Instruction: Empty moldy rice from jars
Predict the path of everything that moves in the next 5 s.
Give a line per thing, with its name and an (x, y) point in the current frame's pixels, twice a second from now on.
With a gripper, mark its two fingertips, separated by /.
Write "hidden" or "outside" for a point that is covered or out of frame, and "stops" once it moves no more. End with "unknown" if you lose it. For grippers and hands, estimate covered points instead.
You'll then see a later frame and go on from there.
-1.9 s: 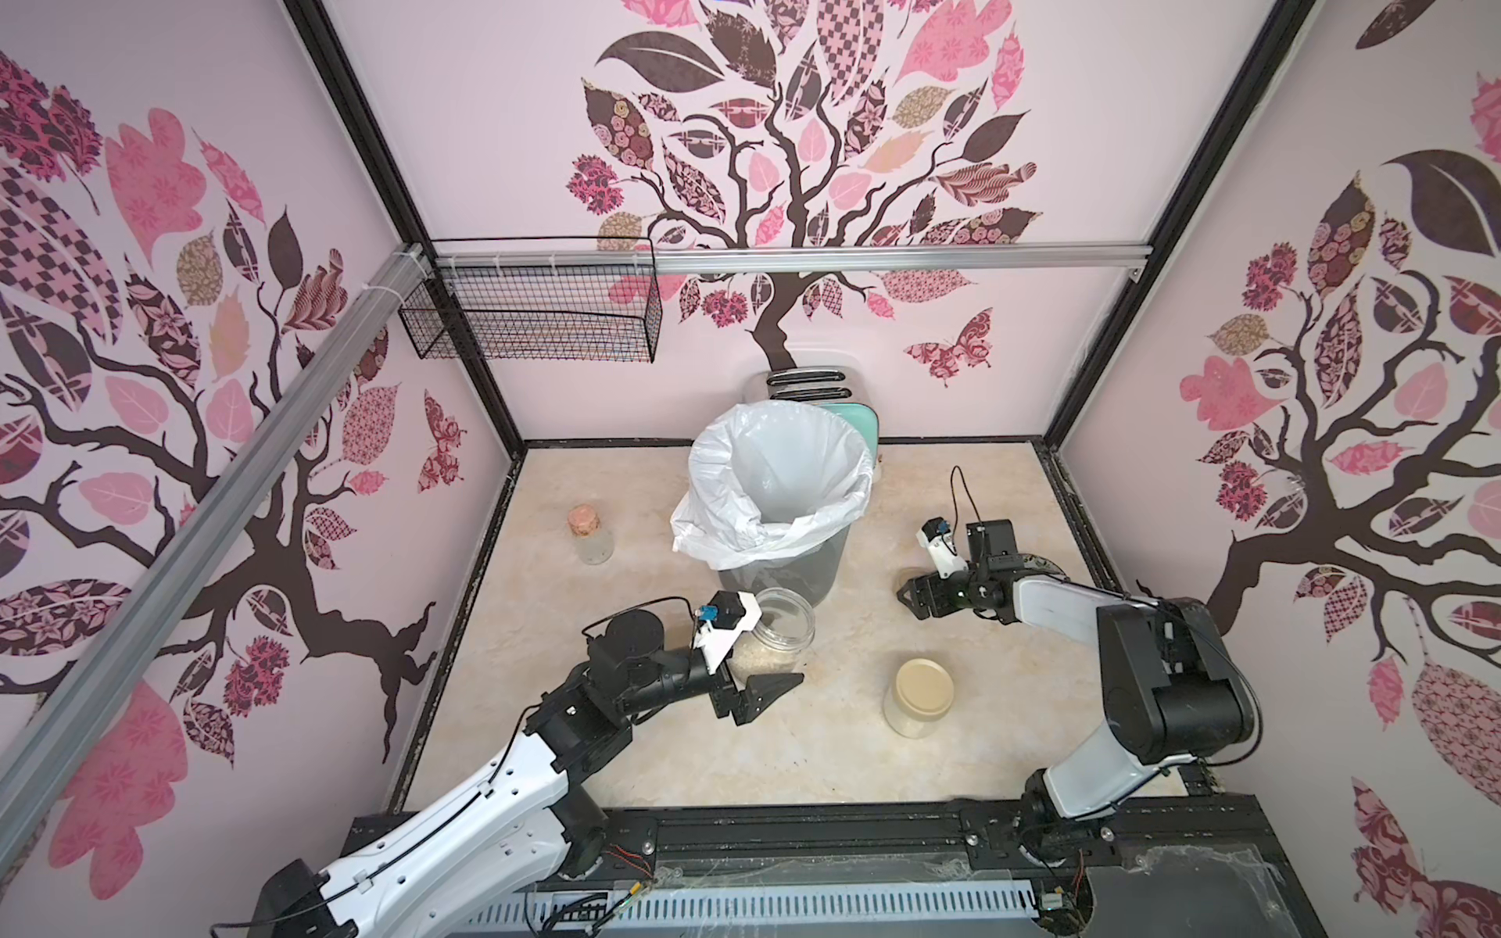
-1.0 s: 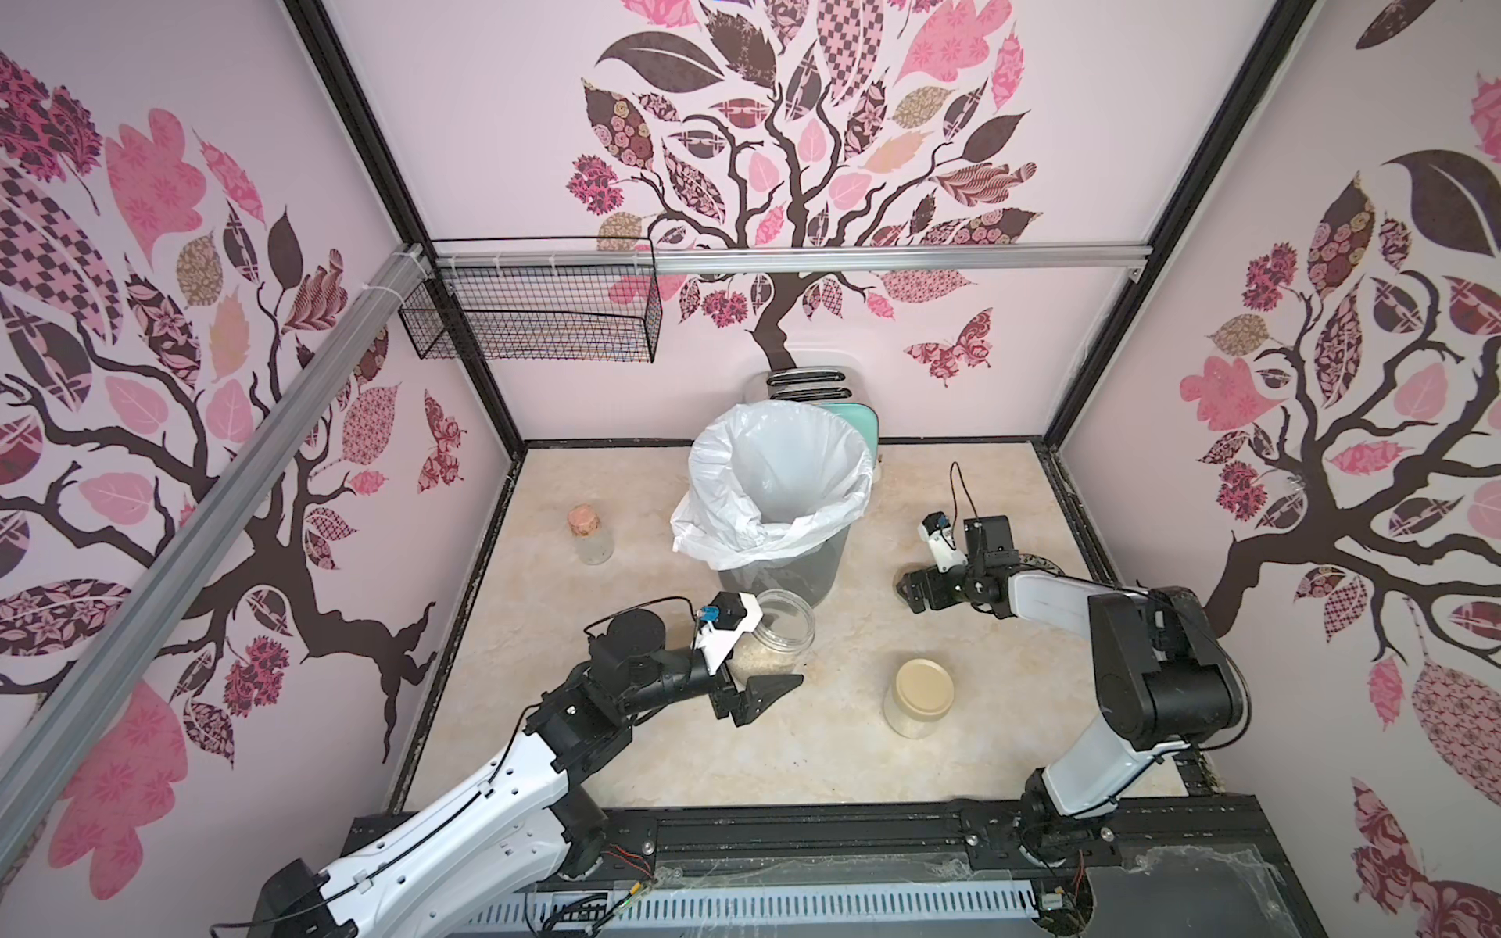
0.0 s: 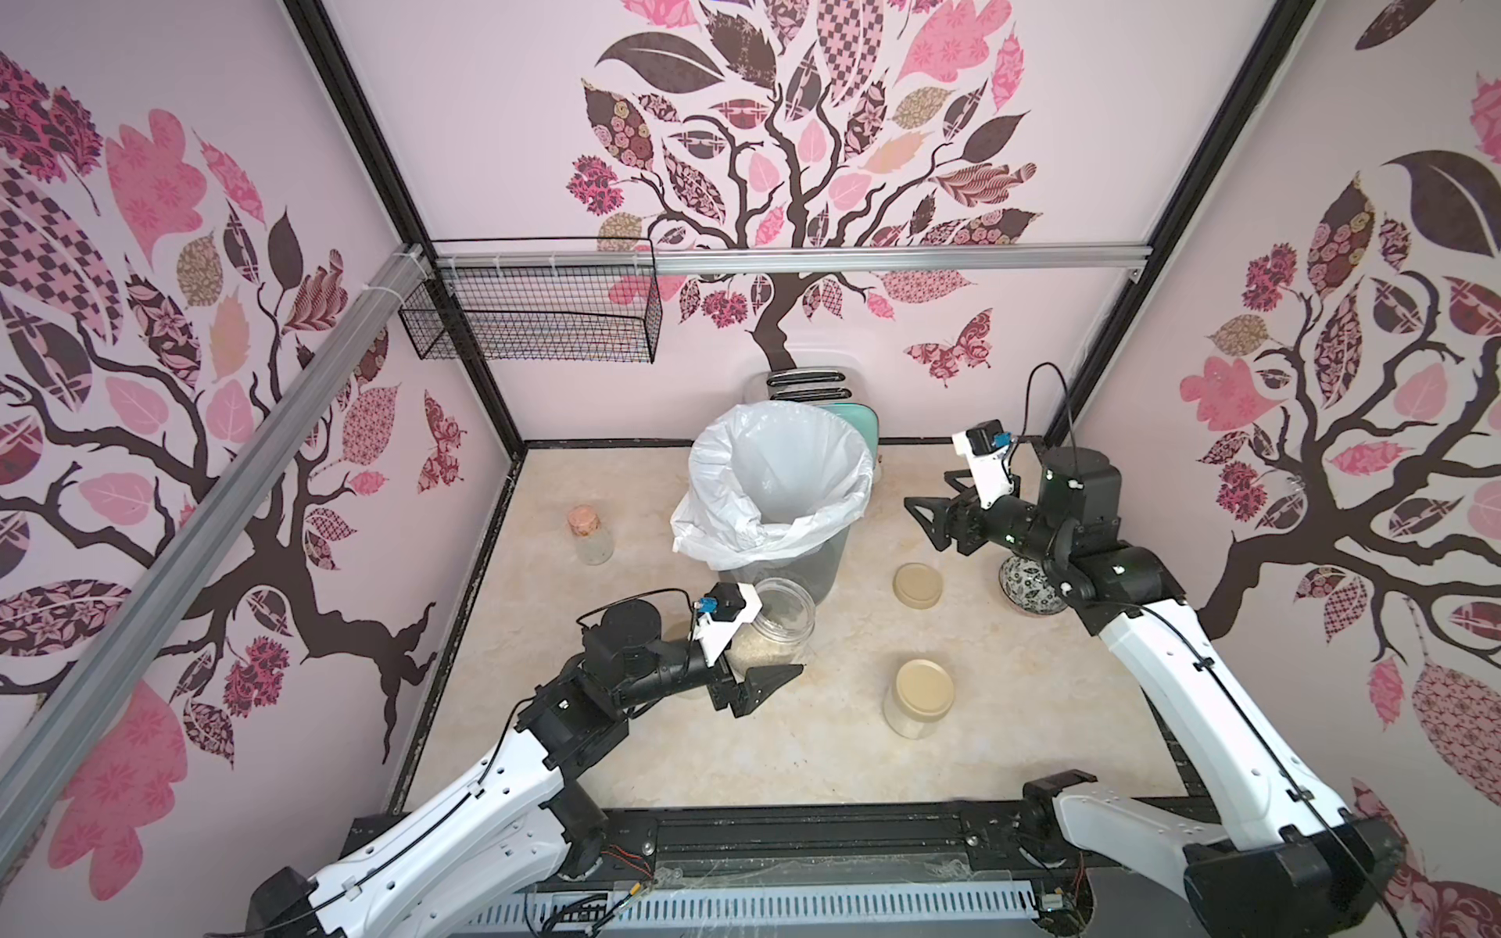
open clear glass rice jar: (772, 621) (758, 560) (755, 544) (756, 548) (757, 552) (754, 554) (749, 546) (742, 531) (735, 509) (729, 493) (727, 476)
robot's left gripper: (774, 611)/(801, 667) (760, 545)/(791, 597) (774, 522)/(798, 575) (783, 525)/(802, 581) (782, 531)/(798, 588) (773, 529)/(792, 587) (761, 508)/(787, 572) (754, 493)/(785, 560) (732, 470)/(773, 534) (714, 457)/(757, 520) (712, 445)/(749, 513)
robot's right gripper: (904, 502)/(943, 477) (841, 496)/(852, 453) (780, 565)/(784, 523) (775, 572)/(778, 535) (774, 564)/(775, 551) (771, 567)/(772, 555) (765, 556)/(766, 545) (758, 543)/(760, 534) (752, 517)/(754, 509) (741, 504)/(743, 496) (747, 492)/(750, 486)

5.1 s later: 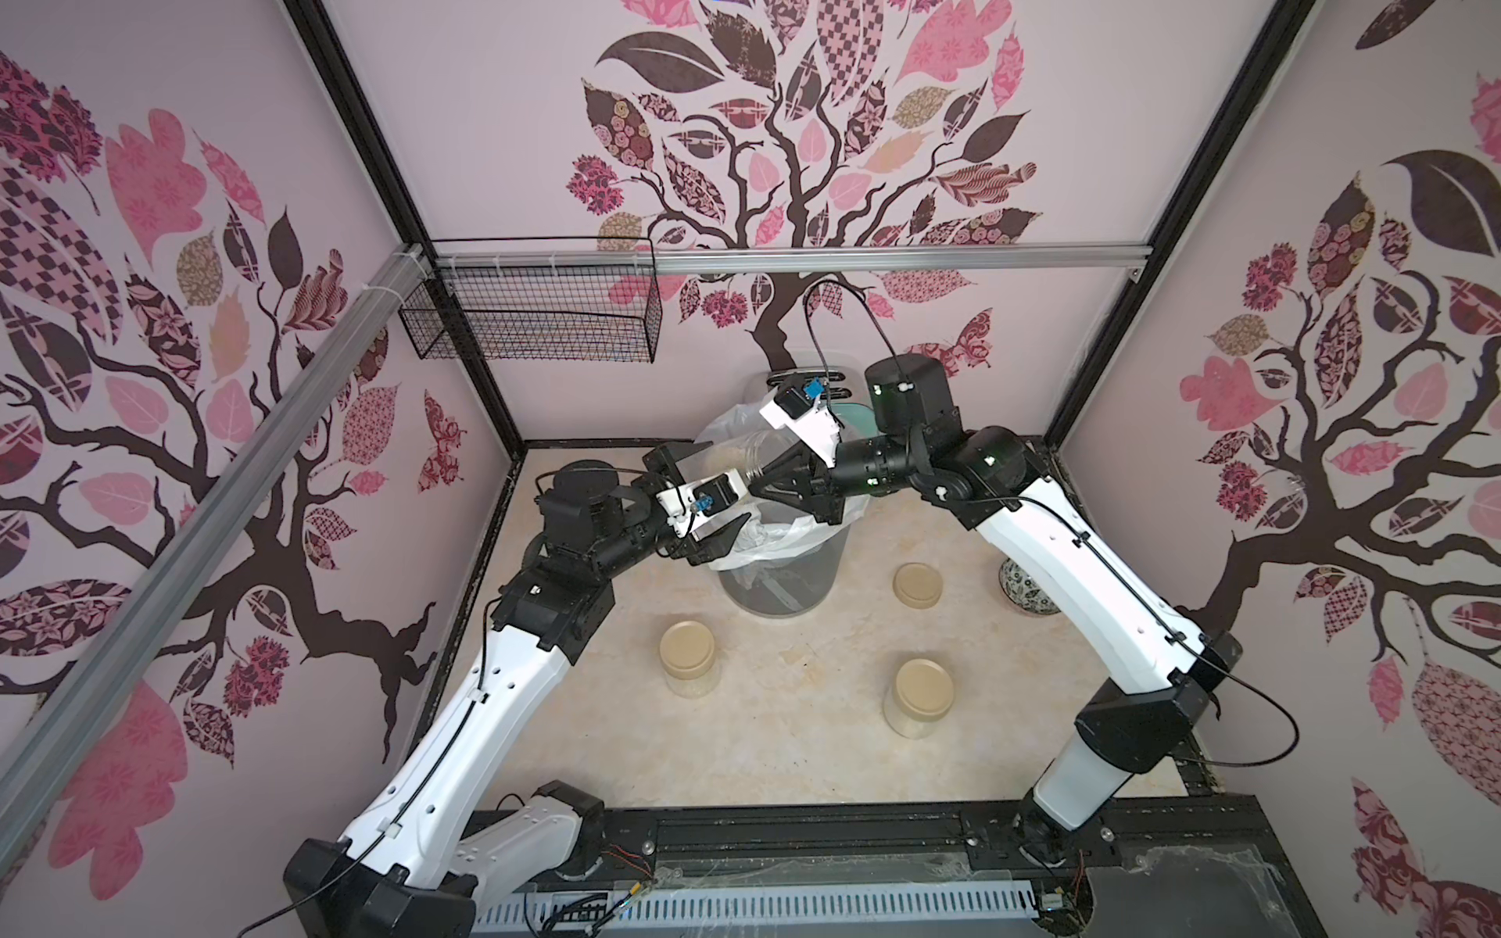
open clear glass rice jar: (727, 474) (746, 457) (757, 440) (767, 422) (772, 416) (773, 417) (774, 417) (781, 421) (775, 429) (760, 441) (750, 436)
robot's left gripper: (713, 445)/(748, 513) (690, 453)/(736, 514) (674, 399)/(731, 401) (717, 400)/(734, 353) (738, 419)/(739, 361) (762, 434)/(756, 374) (778, 436)/(767, 376) (794, 433)/(782, 380) (765, 435)/(759, 383) (750, 444)/(760, 397) (735, 435)/(759, 396)
robot's right gripper: (750, 490)/(752, 483) (759, 471)/(762, 465) (770, 449)/(775, 444) (779, 451)/(783, 445) (777, 437)/(781, 430) (774, 437)/(778, 430) (771, 445)/(775, 439) (773, 446)/(777, 440) (768, 469)/(805, 417) (850, 480)/(904, 438) (882, 545)/(935, 518)

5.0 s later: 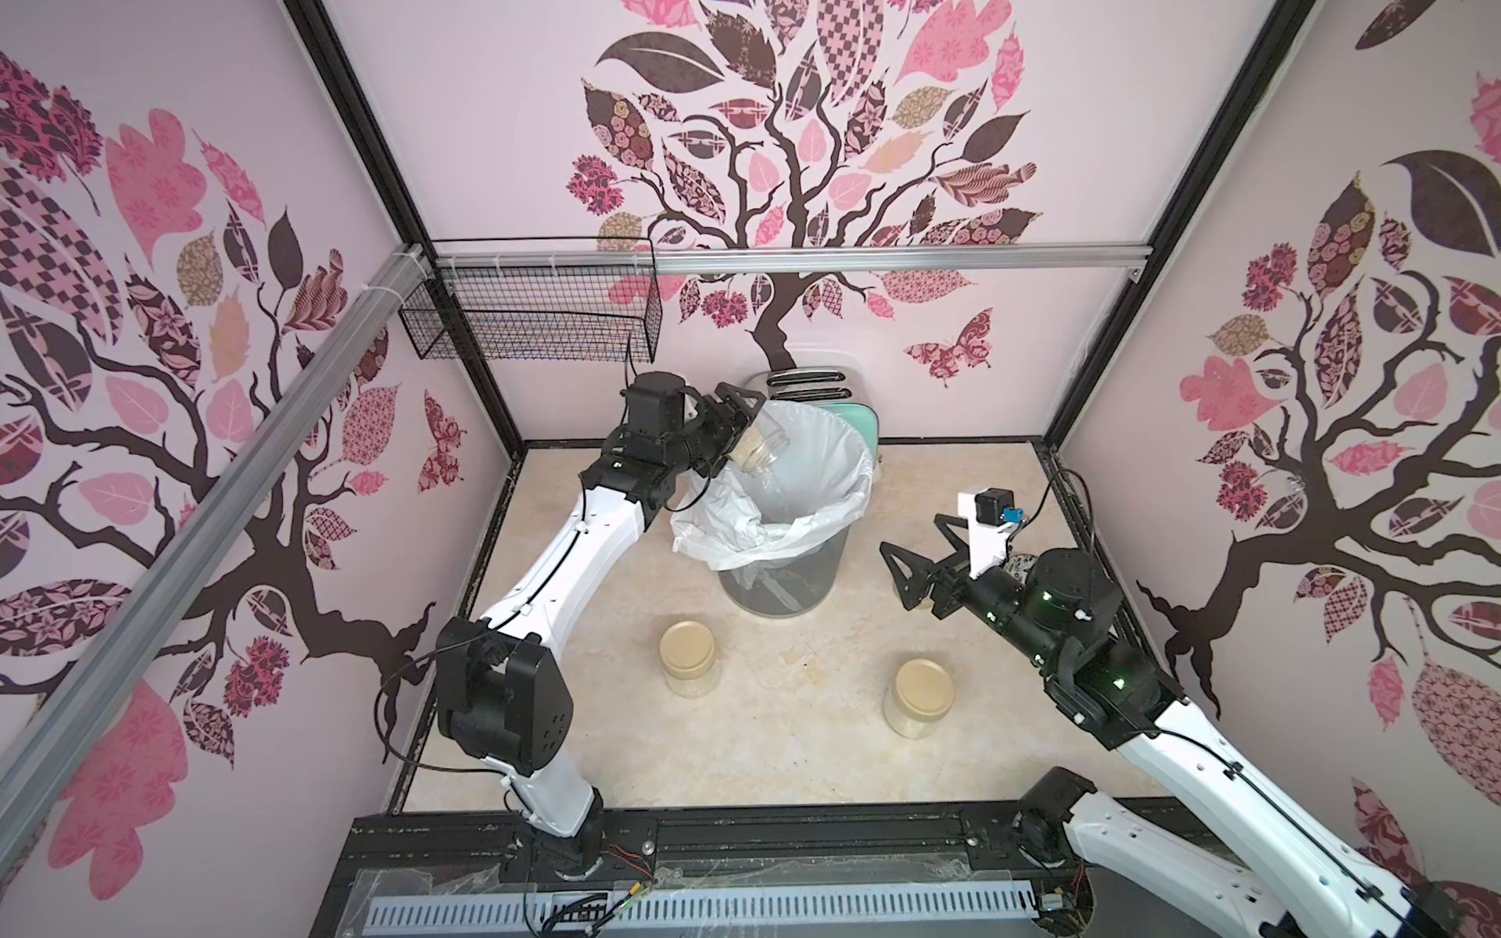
open clear glass rice jar: (750, 436) (746, 434) (746, 434) (743, 434) (746, 434) (755, 429) (765, 422) stops
robot's left gripper: (735, 435)/(759, 396) (726, 427)/(754, 392) (728, 423)/(761, 391) (726, 423)/(762, 394) (727, 424)/(766, 399) (734, 411)/(781, 396) (733, 396)/(788, 396) (759, 393)/(816, 412) (748, 396)/(805, 412) (737, 399)/(794, 407) (749, 399)/(807, 414)
robot's right gripper: (882, 545)/(935, 518) (893, 574)/(944, 552) (890, 585)/(938, 566) (895, 591)/(941, 573) (894, 598)/(940, 579) (892, 605)/(937, 587) stops

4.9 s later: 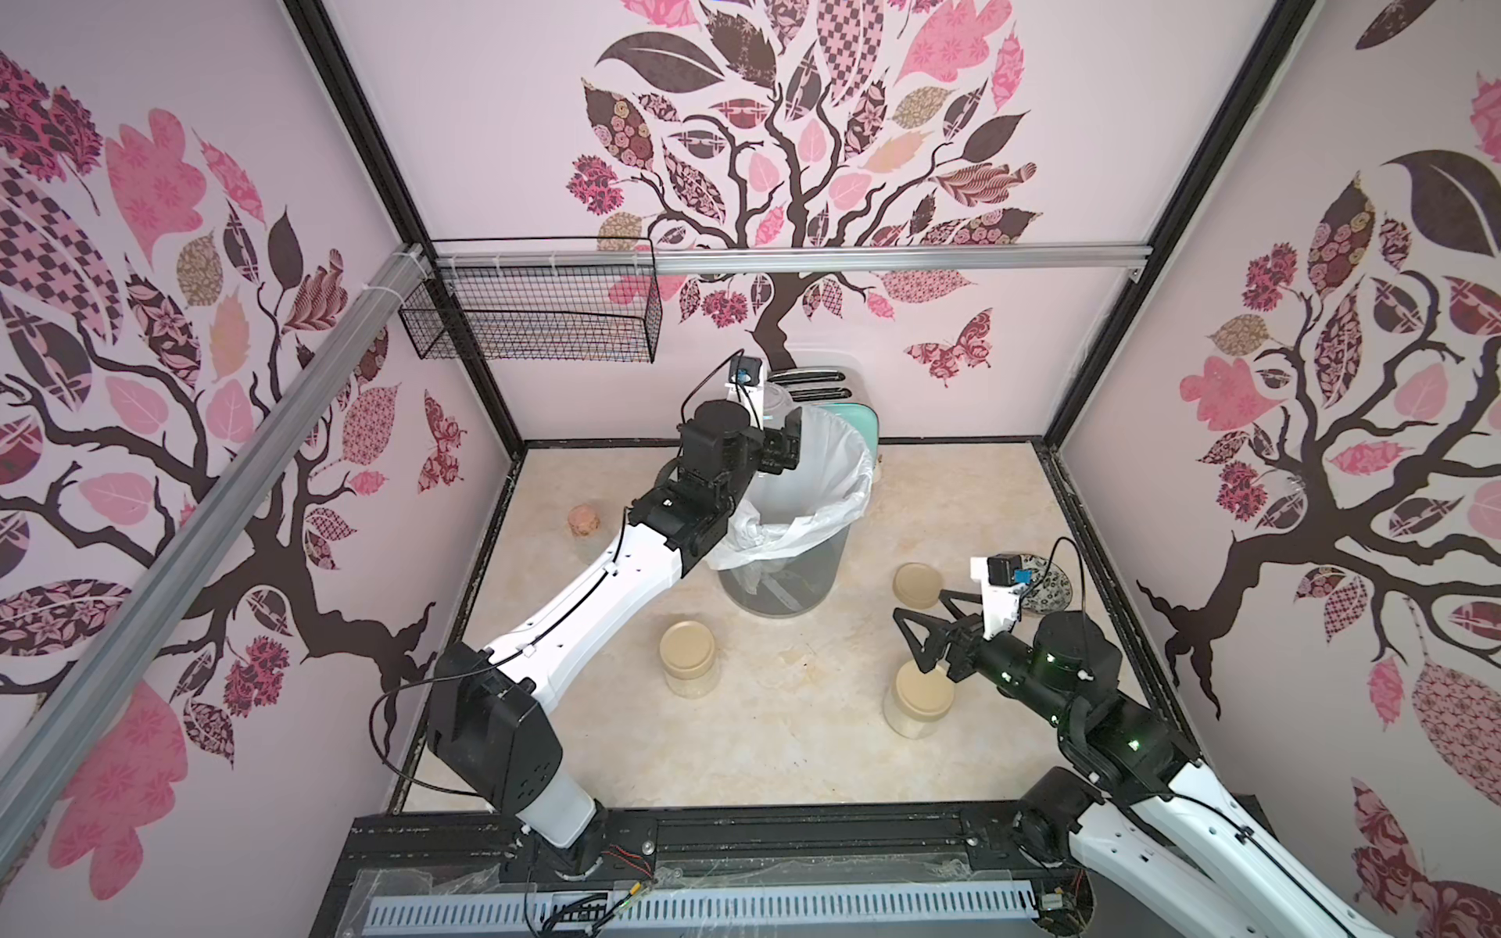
open clear glass rice jar: (774, 422) (787, 422) (790, 419) (750, 402) (736, 398) (750, 408) (748, 406) (740, 402) (737, 411) (754, 403) (774, 407)
robot's left gripper: (740, 399)/(797, 409) (759, 389)/(816, 416) (778, 386)/(828, 421) (723, 380)/(782, 390) (718, 389)/(769, 387) (722, 392)/(778, 403) (724, 382)/(780, 391) (719, 382)/(775, 387) (716, 398)/(749, 375) (744, 388)/(746, 351) (766, 397)/(769, 361)
robot's right gripper: (895, 611)/(939, 594) (895, 612)/(939, 596) (895, 613)/(939, 596) (895, 615)/(939, 599) (896, 615)/(940, 599) (897, 616)/(940, 599) (894, 616)/(936, 601) (885, 615)/(927, 598) (857, 547)/(882, 518) (807, 473)/(825, 449) (772, 453)/(789, 435)

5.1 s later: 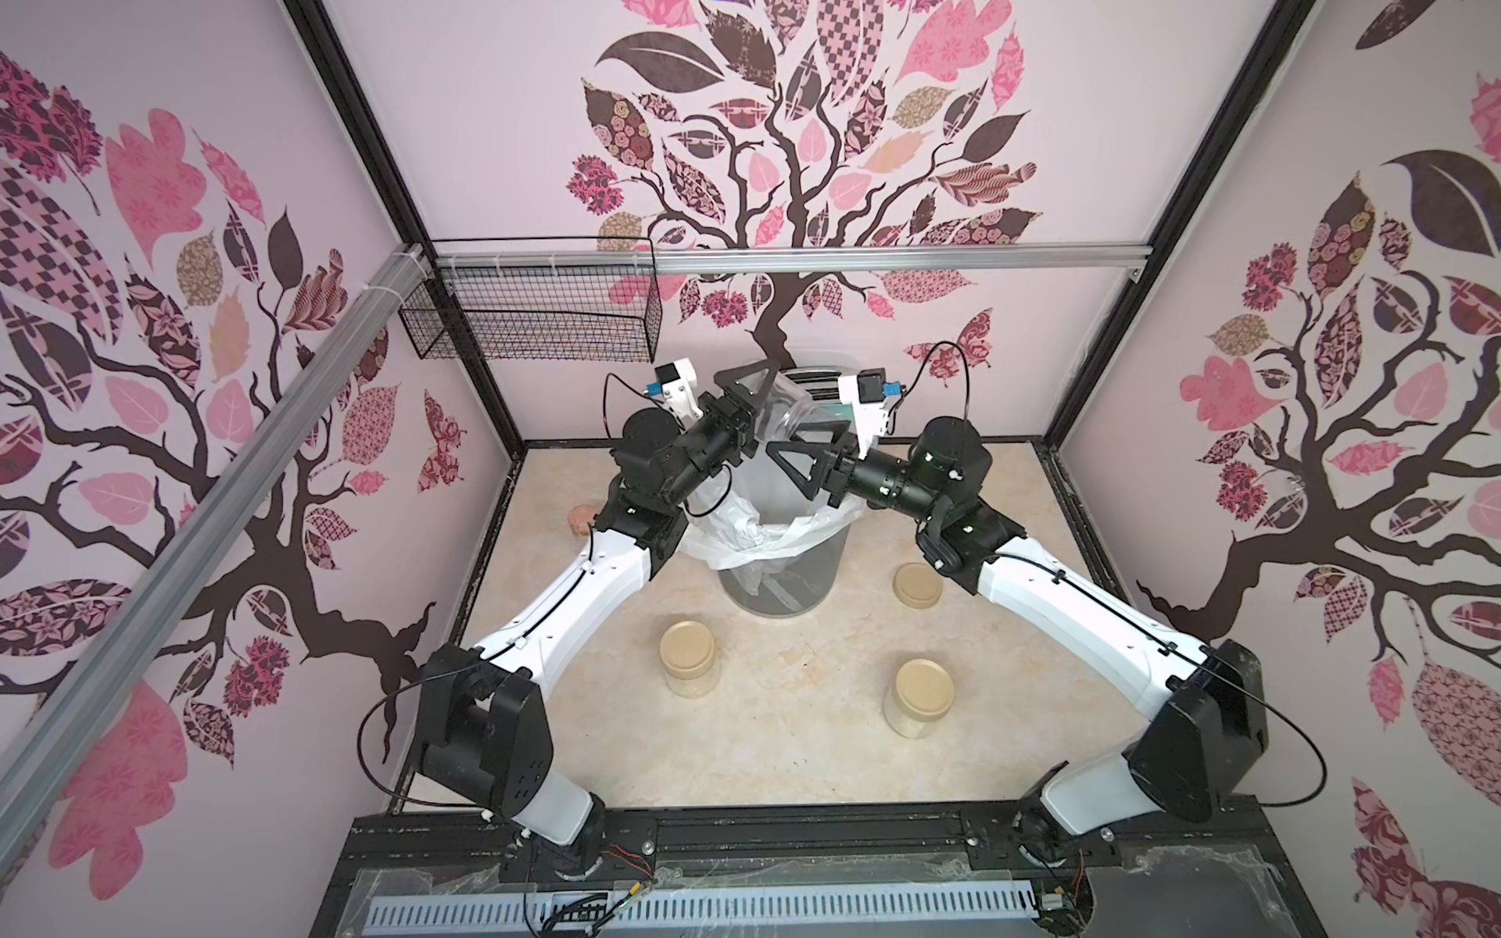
open clear glass rice jar: (779, 408) (793, 415) (786, 415) (782, 417) (814, 408) (926, 377) (960, 430) (953, 490) (953, 517) (954, 528) (954, 530)
robot's left gripper: (769, 399)/(774, 363) (783, 409)/(787, 372) (777, 412)/(780, 375) (733, 404)/(739, 361) (698, 399)/(708, 357) (657, 434)/(689, 404) (633, 514)/(676, 494) (623, 544)/(670, 525) (625, 551)/(672, 533) stops
robot's right gripper: (769, 445)/(786, 428) (775, 430)/(781, 425) (771, 433)/(775, 429) (775, 435)/(779, 432) (780, 442)/(783, 439) (929, 364)/(934, 364) (927, 453)/(934, 454) (929, 492)/(936, 493) (934, 520)/(941, 521) stops

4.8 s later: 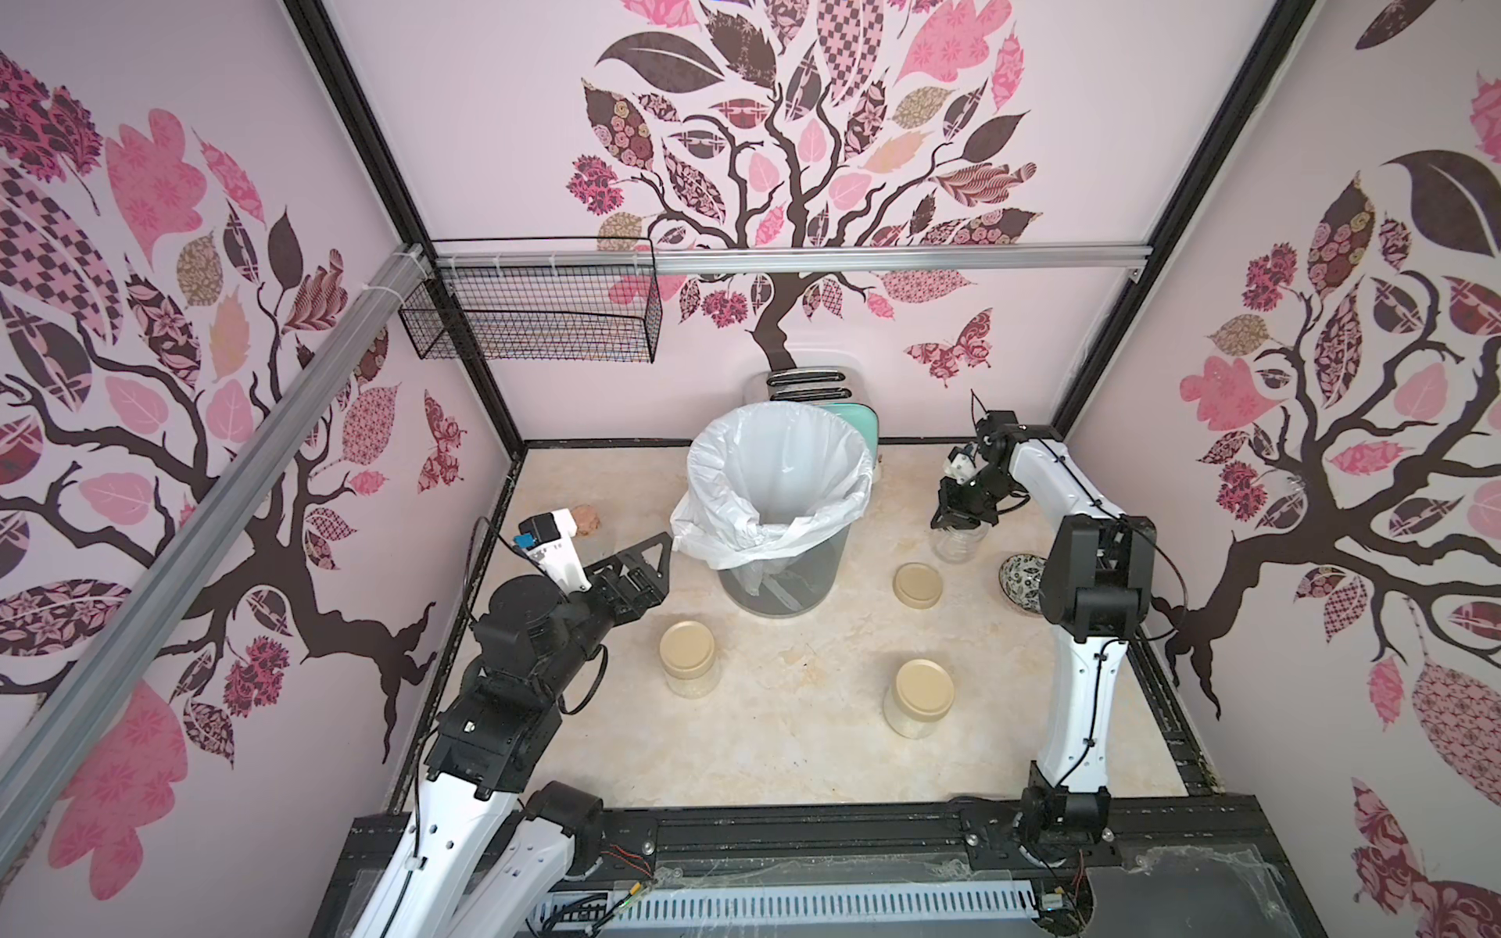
rice jar with tan lid: (919, 696) (919, 696) (919, 696) (919, 696) (919, 696) (919, 696) (918, 699) (904, 697) (881, 678) (857, 652) (833, 626)
robot's left gripper: (625, 557)/(672, 539) (630, 559)/(677, 541) (643, 559)/(694, 553) (683, 593)/(733, 612) (730, 620)/(775, 658) (739, 632)/(783, 671) (740, 632)/(784, 671) (750, 640)/(791, 682) (771, 648)/(801, 706) (808, 626)/(830, 689) (819, 605)/(843, 669)
robot's right gripper: (934, 525)/(940, 527) (922, 497)/(966, 508) (943, 472)/(1000, 476) (904, 587)/(964, 579) (883, 647)/(943, 636) (889, 677)/(950, 669) (891, 696)/(947, 688) (889, 698)/(945, 691) (858, 639)/(907, 639) (833, 621)/(875, 622) (820, 616)/(856, 618)

